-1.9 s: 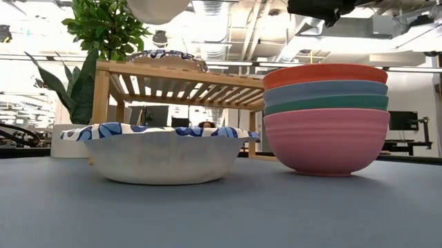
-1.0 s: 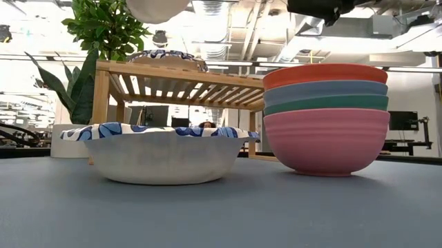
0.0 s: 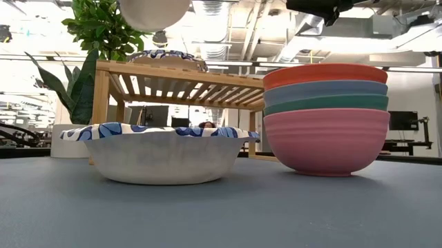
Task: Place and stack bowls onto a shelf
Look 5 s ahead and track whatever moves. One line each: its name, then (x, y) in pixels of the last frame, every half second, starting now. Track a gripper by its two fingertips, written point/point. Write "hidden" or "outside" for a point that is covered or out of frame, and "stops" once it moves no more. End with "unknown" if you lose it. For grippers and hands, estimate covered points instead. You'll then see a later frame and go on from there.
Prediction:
blue patterned paper bowl: (154, 6) (154, 14) (158, 25) (163, 37) (168, 50) (170, 56) (168, 57) stops
blue patterned paper bowl: (161, 152) (161, 152) (161, 152) (161, 152) (161, 152) (161, 152) (161, 152) (161, 152) (170, 122) (185, 71) (201, 20)
robot's left gripper: outside outside outside (163, 18)/(163, 18) (165, 48)/(165, 48) (164, 41)/(162, 42) outside (133, 42)/(102, 25) (110, 143)/(66, 144) (94, 145)/(92, 145) outside
robot's right gripper: outside/(289, 6) outside/(289, 6) outside/(289, 6) (290, 1)/(289, 8) (291, 4)/(290, 10) (291, 7)/(291, 14) (291, 7)/(291, 14) (291, 6)/(291, 12) (292, 7)/(291, 14) (293, 13)/(292, 19) (293, 13)/(292, 19)

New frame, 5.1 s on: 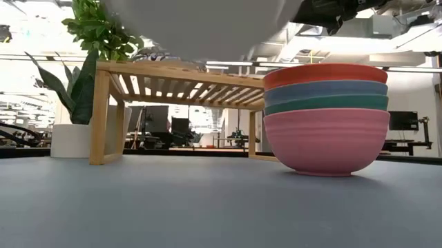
blue patterned paper bowl: (204, 10) hidden (170, 21) (169, 36) (173, 52) (171, 55) stops
robot's left gripper: outside outside (170, 1)/(170, 1) (163, 25)/(163, 25) (167, 47)/(167, 47) (162, 49)/(162, 48) (161, 49)/(158, 48) (161, 46)/(156, 46) (167, 24)/(163, 20) outside (281, 48)/(267, 49)
robot's right gripper: (293, 13)/(292, 19) (293, 14)/(292, 20) (293, 14)/(292, 20) (293, 14)/(292, 20) (293, 15)/(292, 22) (294, 17)/(293, 23) (294, 16)/(293, 23) (294, 16)/(293, 24) (294, 16)/(293, 24) (294, 16)/(293, 24) (307, 33)/(310, 35)

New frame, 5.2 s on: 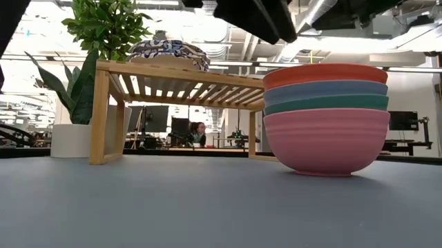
orange bowl: (325, 96) (323, 95) (316, 93) (316, 80) (322, 61) (327, 41) (323, 19) (293, 20) (252, 37) (245, 55) (246, 59)
blue bowl: (326, 112) (323, 111) (318, 108) (318, 101) (322, 90) (326, 79) (315, 69) (308, 71) (312, 78) (314, 80) (315, 81)
green bowl: (326, 127) (324, 125) (319, 122) (319, 122) (321, 125) (324, 127) (315, 127) (310, 126) (312, 124) (314, 126) (315, 127)
pink bowl: (326, 141) (325, 140) (321, 137) (320, 137) (322, 139) (323, 140) (315, 141) (311, 139) (312, 136) (314, 139) (314, 141)
robot's left gripper: (294, 42)/(278, 44) (293, 86)/(276, 88) (284, 97)/(279, 98) (289, 90)/(281, 91) (288, 89)/(284, 90) (290, 74)/(290, 74) outside (294, 6)/(294, 6) (257, 31)/(257, 31) (250, 43)/(250, 43) (248, 45)/(248, 45)
robot's right gripper: (314, 26)/(317, 29) (321, 30)/(324, 34) (321, 30)/(324, 33) (321, 30)/(324, 33) (321, 30)/(324, 33) (321, 30)/(324, 34) (321, 30)/(324, 34) (323, 35)/(325, 38) (325, 40)/(328, 43) (325, 44)/(328, 46) (324, 45)/(328, 47)

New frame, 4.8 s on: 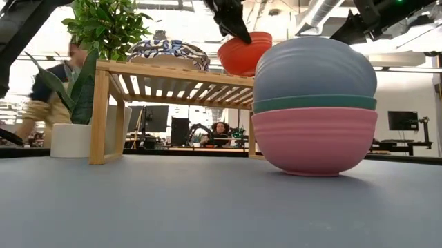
orange bowl: (246, 54) (247, 67) stops
blue bowl: (315, 81) (315, 81) (315, 81) (315, 81) (315, 81) (315, 81) (315, 81) (315, 83) (301, 78) (306, 57) (285, 22)
robot's left gripper: (250, 42)/(250, 42) (250, 60)/(250, 60) (248, 60)/(248, 60) (245, 60)/(244, 59) (260, 9)/(255, 0) outside (292, 44)/(279, 32) (280, 70)/(269, 62) (277, 71)/(277, 70) (290, 47)/(290, 47) outside

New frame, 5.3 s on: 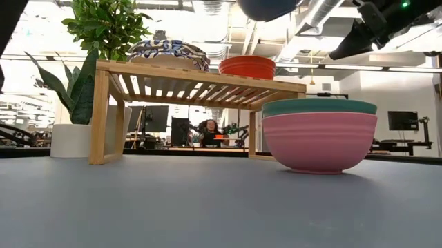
blue bowl: (268, 0) (244, 42) (245, 51) (246, 58) (247, 60) stops
green bowl: (319, 127) (319, 127) (319, 127) (319, 127) (319, 127) (319, 127) (319, 127) (319, 127) (319, 127) (312, 126) (304, 124)
pink bowl: (319, 142) (319, 142) (319, 142) (319, 142) (319, 142) (319, 142) (319, 142) (319, 142) (319, 142) (314, 139) (307, 136)
robot's left gripper: outside (246, 35)/(246, 35) (244, 49)/(244, 49) (243, 56)/(243, 56) (242, 56)/(240, 57) (247, 38)/(244, 39) outside (308, 17)/(297, 8) (295, 93)/(287, 92) (289, 106)/(281, 108) (283, 109)/(282, 110)

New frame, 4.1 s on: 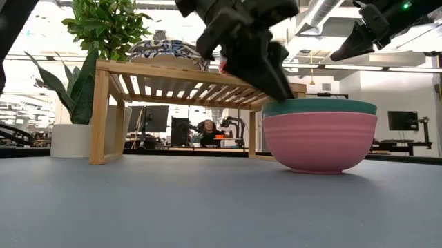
green bowl: (319, 127) (311, 126) (302, 124) (294, 87) (285, 26) (264, 16) (240, 37) (242, 48) (245, 54) stops
pink bowl: (319, 142) (312, 139) (305, 136) (307, 137) (315, 140) stops
robot's left gripper: (293, 99)/(285, 99) (285, 109)/(278, 111) (282, 110)/(282, 110) (289, 86)/(289, 86) (290, 7)/(290, 7) outside (239, 25)/(239, 25) (238, 38)/(238, 38) (238, 40)/(236, 41) (245, 30)/(245, 32) outside

